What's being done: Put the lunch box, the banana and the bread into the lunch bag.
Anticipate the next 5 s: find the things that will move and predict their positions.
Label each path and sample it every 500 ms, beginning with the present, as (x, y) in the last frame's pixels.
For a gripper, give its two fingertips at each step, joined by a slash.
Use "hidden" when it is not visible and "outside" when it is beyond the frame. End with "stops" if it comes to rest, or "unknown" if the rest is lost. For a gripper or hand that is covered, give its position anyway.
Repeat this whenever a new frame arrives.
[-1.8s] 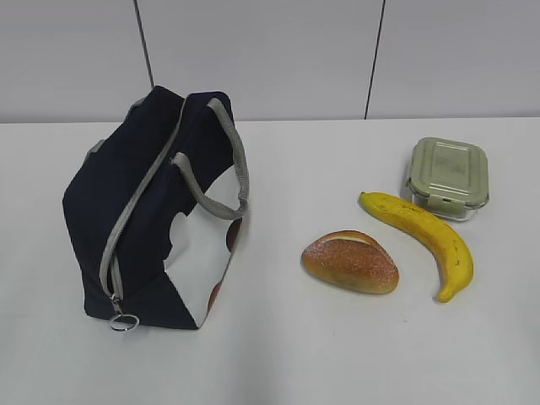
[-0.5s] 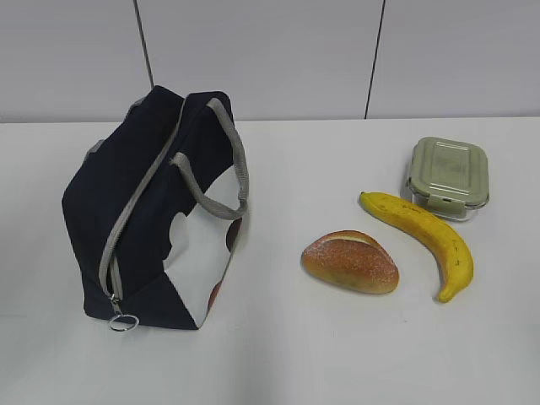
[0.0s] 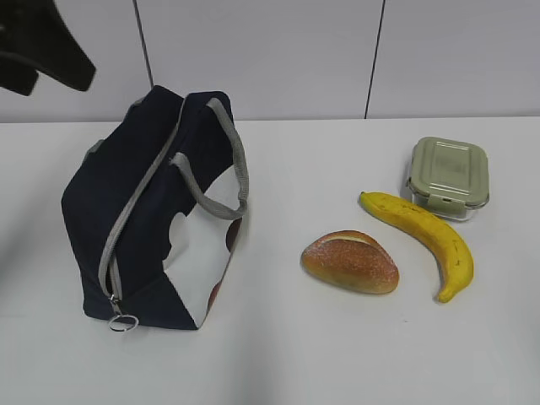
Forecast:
navy and white lunch bag: (155, 211) (155, 211) (155, 211) (154, 211) (154, 211) (156, 211) (158, 210) (161, 207) (164, 206) stops
robot's left gripper: (42, 86)/(87, 81) (109, 131)/(141, 131) (129, 139)/(132, 139) (131, 141)/(131, 141) (131, 141)/(131, 141) (136, 140)/(136, 140) (139, 137)/(139, 137) (142, 131)/(142, 131) (145, 129)/(145, 129) stops
robot's right gripper: outside outside outside outside outside outside outside (509, 143)/outside (505, 145)/(537, 161) (487, 169)/(512, 189) (465, 169)/(484, 191)

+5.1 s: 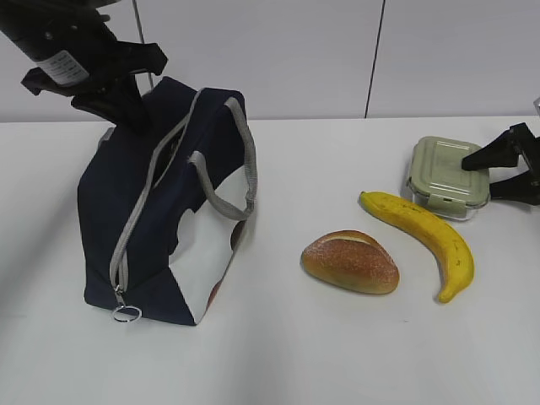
navy and white lunch bag: (165, 205) (166, 203) (166, 203) (166, 203) (166, 203) (167, 203) (168, 201) (167, 196) stops
green-lidded lunch box: (448, 178) (448, 178) (448, 178) (449, 178) (448, 177) (443, 156) (436, 111) (354, 88) (279, 75) (229, 96) (230, 131)
robot's left gripper: (148, 128)/(148, 128) (148, 127)/(148, 127) (148, 127)/(148, 127) (148, 127)/(148, 127) (148, 127)/(148, 127) (149, 125)/(149, 125) (150, 124)/(150, 124) (136, 118)/(136, 118) stops
robot's right gripper: (462, 171)/(481, 193) (462, 168)/(476, 186) (463, 168)/(474, 184) (463, 168)/(474, 184) (465, 167)/(476, 182) (464, 154)/(475, 170) (449, 95)/(462, 113) (373, 45)/(389, 68) (293, 47)/(311, 73) (243, 55)/(264, 83) (232, 98)/(254, 120)

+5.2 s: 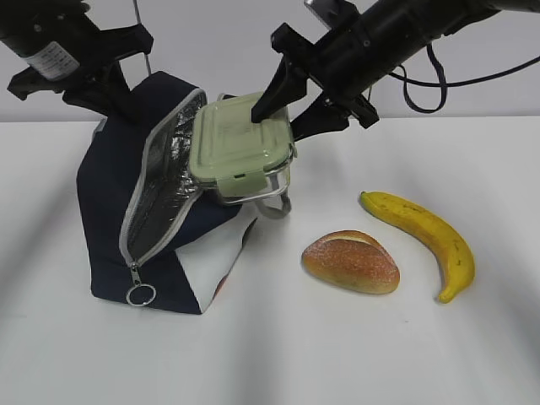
green-lidded lunch box: (242, 149) (224, 156) (208, 169) (192, 182) (182, 192) (179, 199) (177, 204) stops
robot's right gripper: (256, 120)/(280, 136) (231, 131)/(259, 141) (184, 161)/(214, 168) (176, 171)/(208, 179) (188, 168)/(227, 169) (210, 95)/(249, 89) (305, 114)/(341, 94) (417, 187)/(450, 167) (440, 216)/(471, 199) (419, 244)/(448, 229) (414, 239)/(436, 228)

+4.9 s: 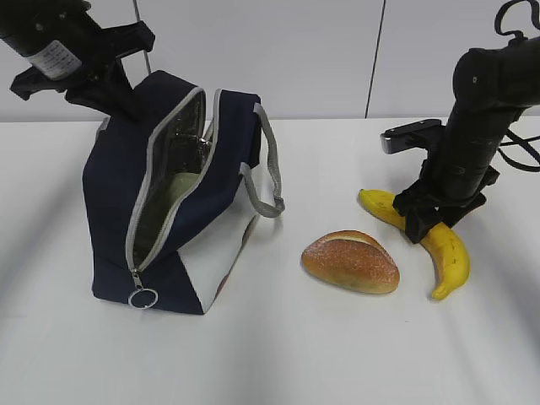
green-lidded lunch box: (177, 204) (177, 204) (177, 204) (179, 204) (181, 205) (182, 207) (182, 210) (181, 213) (180, 216) hidden hidden
yellow banana: (424, 235) (426, 233) (403, 150) (324, 121) (245, 132) (222, 144) (209, 163) (192, 187) (183, 197) (182, 193) (182, 192)
robot's right gripper: (412, 239)/(437, 227) (418, 238)/(435, 230) (406, 163)/(425, 157) (317, 119)/(338, 122) (235, 134)/(260, 143) (223, 166)/(247, 176) (207, 172)/(231, 177) (188, 163)/(219, 169) (205, 140)/(245, 136) (267, 154)/(301, 135) (350, 234)/(375, 203)

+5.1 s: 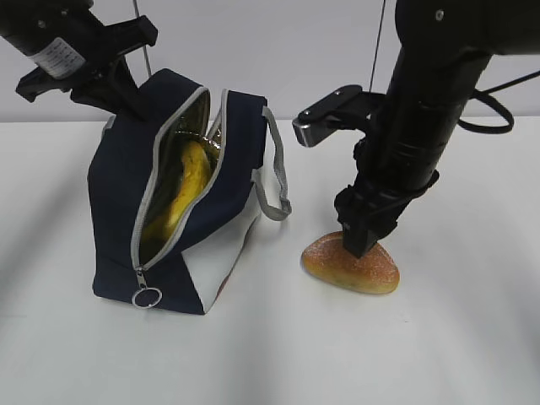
yellow banana: (182, 192) (182, 192) (182, 192) (182, 192) (182, 192) (183, 192) (182, 196) (183, 201) (180, 202) stops
brown bread roll: (350, 262) (350, 262) (350, 256) (380, 228) (356, 189) (254, 131) (203, 136) (205, 153) (191, 158) stops
robot's right gripper: (354, 249)/(378, 217) (344, 264)/(365, 228) (340, 268)/(357, 236) (355, 258)/(366, 236) (376, 169)/(394, 147) (247, 112)/(272, 103) (196, 135)/(221, 135) (212, 165)/(237, 163) (174, 149)/(204, 153) (157, 128)/(205, 129) (242, 125)/(274, 121)

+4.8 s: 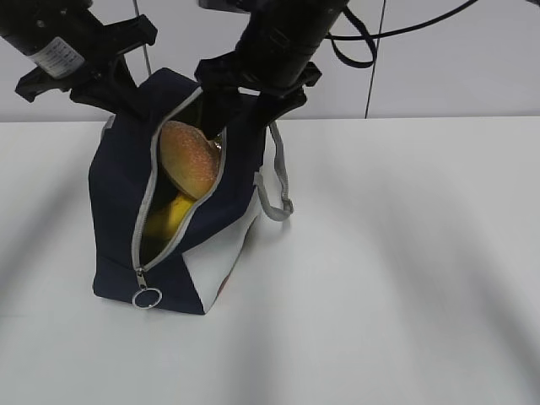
navy and white lunch bag: (175, 192) (175, 192) (176, 192) (187, 176) (209, 150) (222, 148) (226, 154) (228, 159) (229, 163) stops
yellow banana: (177, 203) (177, 203) (178, 203) (190, 189) (213, 167) (224, 163) (228, 163) stops
brown bread roll: (189, 159) (189, 159) (190, 160) (195, 153) (212, 141) (224, 138) (227, 144) (226, 153) (226, 160) stops
robot's left gripper: (146, 115)/(146, 115) (146, 115)/(146, 115) (146, 115)/(146, 115) (156, 109)/(156, 109) (182, 90)/(182, 90) (194, 87)/(194, 87) (199, 99)/(199, 99) (174, 109)/(187, 100) (155, 97)/(178, 82) (113, 71)/(138, 56) (110, 89)/(135, 75)
robot's right gripper: (210, 134)/(249, 127) (251, 120)/(278, 122) (240, 154)/(260, 158) (255, 127)/(256, 127) (259, 80)/(259, 80) (272, 84)/(272, 84) (273, 104)/(273, 104) (260, 101)/(286, 103) (274, 46)/(311, 46) (254, 61)/(289, 49) (291, 152)/(319, 133)

